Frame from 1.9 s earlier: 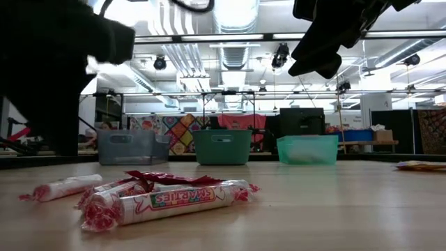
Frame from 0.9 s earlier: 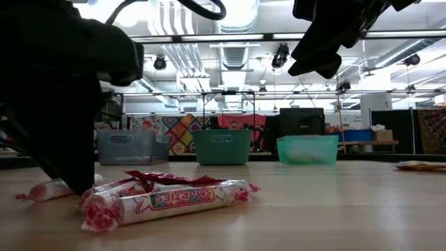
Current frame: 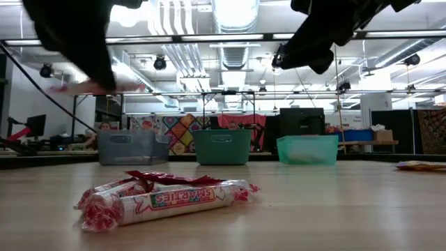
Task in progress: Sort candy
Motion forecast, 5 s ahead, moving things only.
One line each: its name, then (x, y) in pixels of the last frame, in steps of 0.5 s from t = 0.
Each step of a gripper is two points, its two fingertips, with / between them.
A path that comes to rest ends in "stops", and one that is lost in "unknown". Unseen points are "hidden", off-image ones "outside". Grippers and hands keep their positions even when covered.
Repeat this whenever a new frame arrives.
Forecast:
Smarties candy roll: (98, 88) (128, 94) (139, 102) (133, 135) (131, 153) (130, 158) stops
yellow candy packet: (422, 166) (422, 166) (422, 166) (422, 166) (422, 166) (422, 166) (422, 166) (422, 166) (422, 166) (420, 165) (409, 162)
robot's left gripper: (110, 90)/(110, 90) (136, 93)/(136, 93) (143, 102)/(143, 102) (136, 132)/(136, 132) (131, 140)/(135, 142) (138, 117)/(143, 117) (158, 94)/(160, 92) (162, 81)/(161, 77) (158, 89)/(157, 85) (163, 87)/(162, 84) (167, 85)/(166, 83)
robot's right gripper: (285, 53)/(282, 66) (270, 40)/(267, 48) (272, 65)/(273, 70) (273, 66)/(274, 72) (274, 67)/(275, 72) (276, 70)/(277, 76) (283, 76)/(285, 83) (348, 102)/(353, 110) (419, 135)/(426, 135) (422, 166)/(433, 166) (415, 169)/(418, 169)

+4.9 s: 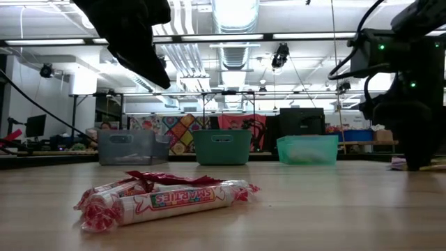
yellow candy packet: (418, 165) (375, 153) (291, 84) (264, 54) (300, 121) (305, 145) (306, 149) stops
robot's left gripper: (167, 85)/(166, 83) (167, 88)/(167, 85) (181, 76)/(180, 71) (180, 75)/(178, 73) (173, 83)/(172, 82) (177, 80)/(176, 80) (176, 85)/(176, 84) (173, 89)/(174, 88) (158, 101)/(160, 99) (117, 110)/(115, 106) (100, 70)/(88, 63)
robot's right gripper: (416, 170)/(422, 169) (374, 154)/(374, 154) (292, 80)/(292, 80) (260, 51)/(260, 51) (298, 117)/(298, 117) (300, 141)/(300, 141) (302, 136)/(307, 136) (294, 107)/(301, 108) (252, 57)/(257, 61) (283, 50)/(283, 60) (334, 61)/(329, 78)

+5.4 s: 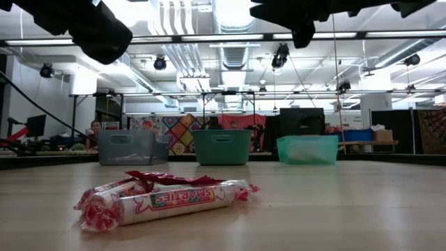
Smarties candy roll: (111, 192) (111, 192) (111, 192) (108, 192) (93, 192) (83, 192) (83, 192) (70, 189) (91, 130) (153, 27) (160, 8)
red candy packet: (174, 179) (174, 179) (174, 179) (174, 179) (173, 179) (173, 179) (173, 179) (191, 180) (208, 180) stops
robot's left gripper: (123, 39)/(112, 30) (78, 81)/(71, 64) (90, 157)/(89, 149) (120, 169)/(122, 166) (101, 182)/(102, 182) (88, 163)/(90, 159) (96, 185)/(103, 178) (88, 194)/(89, 194) (81, 136)/(80, 136) (153, 28)/(153, 28) (162, 2)/(162, 2)
robot's right gripper: (251, 1)/(251, 12) (317, 58)/(319, 78) (353, 98)/(350, 106) (353, 101)/(350, 109) (347, 101)/(345, 108) (342, 101)/(341, 108) (341, 101)/(340, 108) (339, 99)/(337, 106) (296, 86)/(293, 92) (219, 62)/(217, 66) (191, 4)/(192, 14)

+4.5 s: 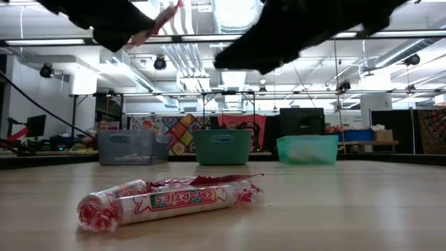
Smarties candy roll: (153, 27) (160, 8) (185, 3) (193, 17) (200, 64) (207, 132) (202, 172) (199, 172) (196, 74) (192, 29) (190, 14)
robot's left gripper: (153, 28)/(153, 28) (162, 2)/(162, 2) outside (187, 1)/(187, 1) (183, 14)/(183, 14) (157, 33)/(157, 33) (148, 47)/(148, 47) (145, 61)/(145, 61) (146, 21)/(146, 20) (170, 10)/outside (178, 5)/(178, 3)
robot's right gripper: (219, 62)/(217, 66) (191, 4)/(192, 14) outside outside/(186, 1) (184, 19)/(185, 33) (225, 137)/(222, 138) (204, 188)/(201, 185) (203, 186)/(203, 185) (197, 83)/(197, 84) (183, 15)/(183, 17) (183, 14)/(183, 16)

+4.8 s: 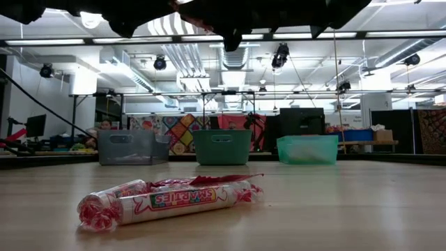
Smarties candy roll: (190, 14) (191, 15) (184, 27) (162, 73) (134, 131) (134, 150) (134, 156) stops
robot's left gripper: (177, 6)/outside (177, 3)/(177, 1) (176, 13)/(176, 12) (156, 60)/(156, 60) (133, 119)/(134, 120) (128, 122)/(132, 123) (151, 99)/(154, 97) (165, 72)/(166, 69) (167, 80)/(168, 78) (169, 77)/(170, 74) (169, 76)/(171, 75)
robot's right gripper: (183, 13)/(183, 15) (184, 14)/(184, 18) (184, 20)/(187, 34) (192, 45)/(198, 56) (195, 55)/(202, 66) (197, 59)/(204, 69) (251, 52)/(254, 76) (369, 88)/(383, 110) outside outside outside

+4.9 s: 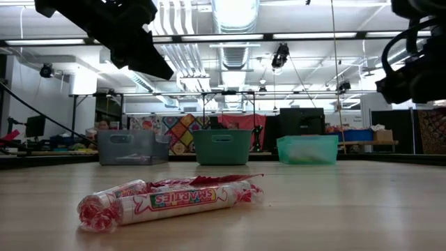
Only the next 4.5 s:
yellow candy packet: hidden hidden hidden hidden hidden hidden hidden (419, 137) (306, 90) (290, 120)
robot's left gripper: (169, 76)/(171, 75) (168, 75)/(169, 72) (171, 83)/(171, 81) (150, 60)/(149, 58) (123, 40)/(121, 38) (109, 54)/(107, 52) (108, 50)/(105, 48) (109, 41)/(106, 38) (115, 45)/(114, 43) (117, 49)/(116, 47)
robot's right gripper: outside (410, 143)/(411, 143) (429, 136)/(429, 136) outside outside outside outside outside (279, 65)/(280, 67) (292, 123)/(293, 124)

